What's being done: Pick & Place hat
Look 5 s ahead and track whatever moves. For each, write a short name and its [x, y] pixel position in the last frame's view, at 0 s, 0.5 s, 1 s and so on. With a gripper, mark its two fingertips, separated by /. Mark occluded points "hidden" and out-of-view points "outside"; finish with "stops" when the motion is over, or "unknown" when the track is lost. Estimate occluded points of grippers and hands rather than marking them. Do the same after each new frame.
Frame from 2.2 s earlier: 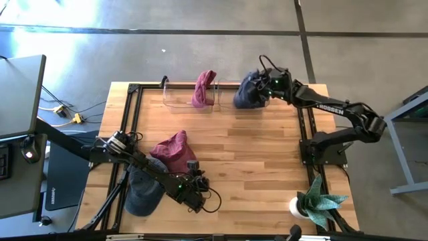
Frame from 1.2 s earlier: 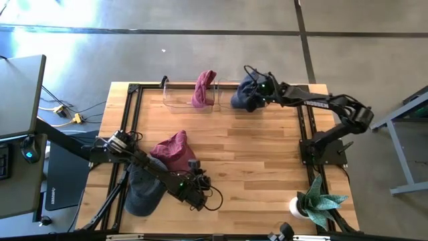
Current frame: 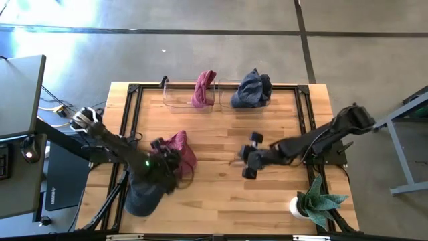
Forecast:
maroon baseball cap: [174, 153] [187, 157] [205, 161] [210, 165] [210, 173] [216, 166] [223, 153] [225, 162] [225, 163] [227, 158] [229, 157]
robot's left gripper: [176, 151]/[179, 156] [183, 143]/[187, 148] [204, 155]/[204, 161] [205, 159]/[205, 165] [207, 161]/[208, 167] [205, 156]/[207, 163] [203, 151]/[204, 158] [201, 168]/[202, 175] [210, 170]/[210, 178] [215, 158]/[217, 164] [227, 169]/[227, 176]
robot's right gripper: [238, 154]/[238, 153] [238, 171]/[239, 170] [236, 167]/[237, 164] [221, 151]/[224, 145] [222, 164]/[223, 161] [224, 159]/[224, 159] [232, 134]/[232, 134] [233, 178]/[233, 177] [231, 182]/[230, 174] [242, 171]/[242, 170] [238, 172]/[238, 171]

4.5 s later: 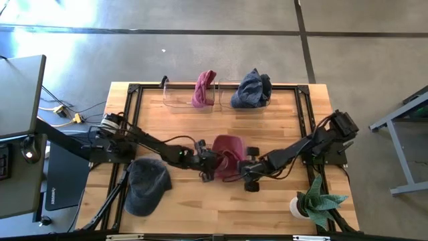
robot's left gripper: [215, 158]/[217, 164] [227, 169]/[227, 176] [221, 159]/[222, 165] [230, 163]/[231, 169] [228, 163]/[229, 169] [229, 160]/[231, 166] [227, 159]/[229, 165] [222, 161]/[223, 167] [220, 159]/[221, 165] [230, 164]/[231, 171] [227, 169]/[227, 175]
robot's right gripper: [242, 171]/[242, 170] [238, 172]/[238, 171] [245, 180]/[245, 180] [238, 176]/[238, 176] [251, 166]/[251, 166] [240, 173]/[240, 173] [242, 153]/[242, 153] [238, 168]/[238, 168] [242, 175]/[242, 175] [240, 161]/[240, 161] [244, 155]/[244, 154]

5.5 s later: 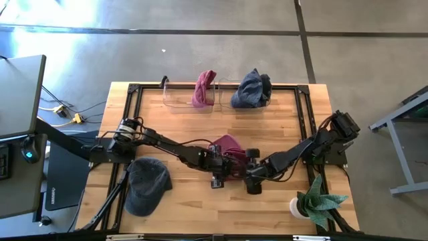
maroon baseball cap: [227, 157] [224, 157] [221, 157] [220, 159] [220, 161] [209, 153] [201, 136] [183, 110] [185, 100] [188, 97] [201, 121]
robot's left gripper: [225, 165]/[225, 172] [218, 169]/[217, 176] [227, 173]/[226, 180] [225, 169]/[223, 180] [227, 172]/[226, 179] [210, 162]/[210, 162] [193, 137]/[193, 137] [189, 104]/[189, 104] [179, 75]/[179, 75] [190, 80]/[190, 80] [189, 110]/[189, 110]
robot's right gripper: [243, 174]/[243, 172] [248, 178]/[245, 171] [233, 175]/[233, 173] [229, 176]/[229, 175] [229, 179]/[228, 177] [248, 167]/[248, 162] [251, 169]/[252, 164] [252, 168]/[252, 164] [254, 164]/[254, 159] [253, 160]/[254, 156] [248, 152]/[249, 147]

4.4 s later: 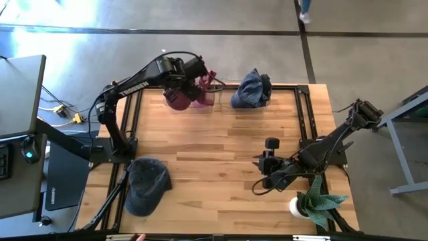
maroon baseball cap: [186, 92] [199, 116] [212, 140] [220, 151] [221, 144] [222, 137] [216, 111] [198, 93] [195, 88] [198, 87] [199, 86]
robot's left gripper: [188, 83]/[188, 83] [188, 97]/[188, 97] [199, 141]/[199, 141] [214, 154]/[214, 154] [221, 149]/[220, 150] [206, 132]/[203, 139] [192, 131]/[192, 136] [178, 115]/[180, 119] [172, 105]/[174, 109] [177, 97]/[180, 100] [186, 95]/[189, 97]
robot's right gripper: [254, 162]/[254, 158] [251, 152]/[252, 147] [233, 163]/[234, 150] [224, 163]/[225, 152] [223, 160]/[223, 159] [223, 141]/[223, 141] [219, 107]/[219, 107] [195, 76]/[195, 76] [194, 75]/[194, 75] [199, 77]/[199, 77] [197, 77]/[198, 77]

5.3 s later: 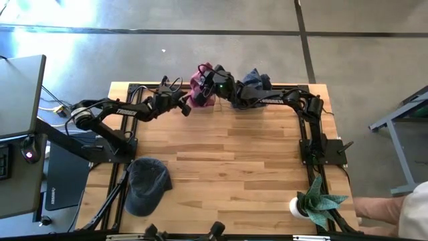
robot's left gripper: [188, 92]/[190, 95] [183, 90]/[186, 93] [183, 91]/[186, 93] [175, 89]/[178, 92] [184, 91]/[187, 93] [186, 94]/[188, 97] [185, 87]/[187, 89] [204, 82]/[207, 85] [207, 86]/[209, 89] [185, 114]/[186, 118] [182, 103]/[184, 106]
robot's right gripper: [196, 80]/[197, 80] [197, 83]/[198, 81] [192, 90]/[194, 88] [192, 95]/[195, 88] [194, 99]/[197, 93] [210, 107]/[212, 102] [224, 123]/[226, 117] [230, 141]/[233, 135] [238, 146]/[241, 141] [246, 151]/[249, 145] [245, 152]/[247, 146]

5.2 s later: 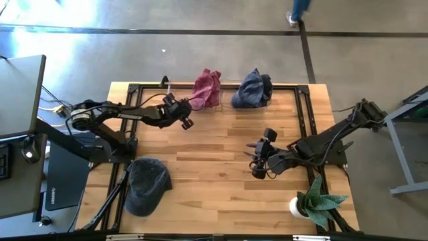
dark denim baseball cap: [147, 186] [147, 186] [147, 186] [147, 187] [167, 173] [199, 158] [220, 163] [227, 166] [229, 163] stops
robot's left gripper: [184, 104]/[186, 107] [176, 123]/[178, 127] [158, 161]/[158, 166] [155, 157]/[152, 169] [163, 166]/[163, 167] [197, 148]/[197, 148] [214, 179]/[212, 184] [215, 169]/[213, 180] [204, 166]/[204, 176] [211, 160]/[211, 170] [220, 172]/[219, 181]
robot's right gripper: [245, 152]/[247, 146] [245, 152]/[247, 146] [245, 152]/[247, 146] [245, 153]/[247, 147] [245, 153]/[247, 147] [244, 154]/[246, 148] [244, 155]/[245, 149] [234, 178]/[234, 172] [247, 175]/[248, 170] [236, 163]/[237, 157] [231, 159]/[232, 153]

